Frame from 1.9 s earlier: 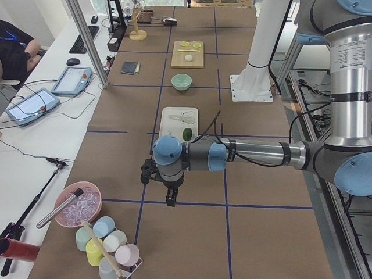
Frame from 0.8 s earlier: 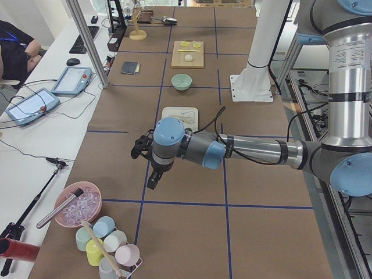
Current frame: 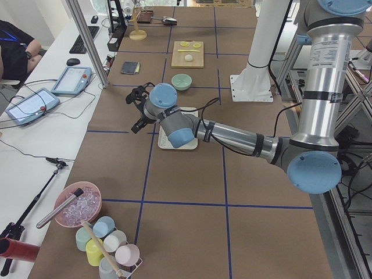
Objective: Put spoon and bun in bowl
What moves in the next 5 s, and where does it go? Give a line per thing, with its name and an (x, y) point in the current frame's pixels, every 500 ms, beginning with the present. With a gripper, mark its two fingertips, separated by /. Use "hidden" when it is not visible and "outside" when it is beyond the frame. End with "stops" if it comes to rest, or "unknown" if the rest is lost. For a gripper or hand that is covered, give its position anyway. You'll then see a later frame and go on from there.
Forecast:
white spoon: hidden hidden (181, 119) (181, 119) (181, 117) (179, 105) (176, 94) (176, 88) (178, 84) hidden hidden
robot's left gripper: (138, 127)/(151, 114) (153, 117)/(163, 105) (163, 119)/(168, 109) (171, 121)/(175, 113) (174, 121)/(177, 115) (175, 117)/(176, 115) (172, 98)/(172, 96) (170, 85)/(169, 83) (177, 84)/(176, 82) (180, 86)/(177, 81) (173, 89)/(174, 79)

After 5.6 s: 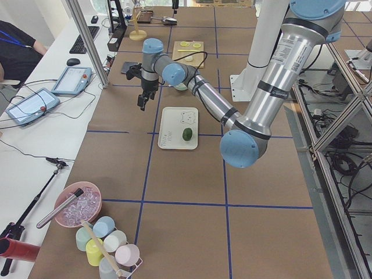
white round bun: (188, 58) (188, 58) (188, 58) (188, 58) (188, 58) (188, 58) (188, 57) (186, 58) (181, 67) (178, 74) (179, 76)
robot's left gripper: (144, 109)/(153, 99) (118, 154)/(132, 142) (137, 195)/(149, 177) (158, 210)/(168, 190) stops
robot's right gripper: (175, 14)/(173, 10) (175, 30)/(175, 25) (181, 44)/(181, 38) (187, 54)/(186, 47) (190, 59)/(189, 52) (189, 61)/(188, 55) (188, 60)/(187, 57) (185, 59)/(185, 58) (178, 67)/(178, 67) (177, 75)/(177, 74) (177, 77)/(178, 69)

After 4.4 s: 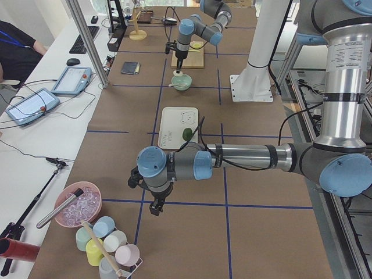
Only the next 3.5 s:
robot's right gripper: (177, 74)/(177, 73) (177, 77)/(178, 71) (170, 64)/(170, 56) (162, 34)/(160, 28) (170, 12)/(167, 6) (182, 5)/(181, 0) stops

